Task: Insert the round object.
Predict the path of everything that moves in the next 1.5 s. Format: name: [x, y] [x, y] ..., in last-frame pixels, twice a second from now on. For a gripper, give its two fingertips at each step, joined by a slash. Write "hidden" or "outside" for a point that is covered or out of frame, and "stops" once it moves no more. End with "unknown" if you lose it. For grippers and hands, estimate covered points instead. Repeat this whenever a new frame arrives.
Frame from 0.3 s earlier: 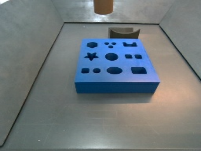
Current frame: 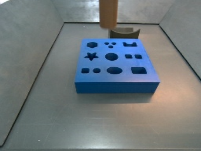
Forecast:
brown cylindrical peg: [108, 14] [116, 26] [112, 38] [113, 43]
robot gripper: outside [107, 20]/[127, 19] [105, 33]/[122, 33] [105, 38]/[122, 38]

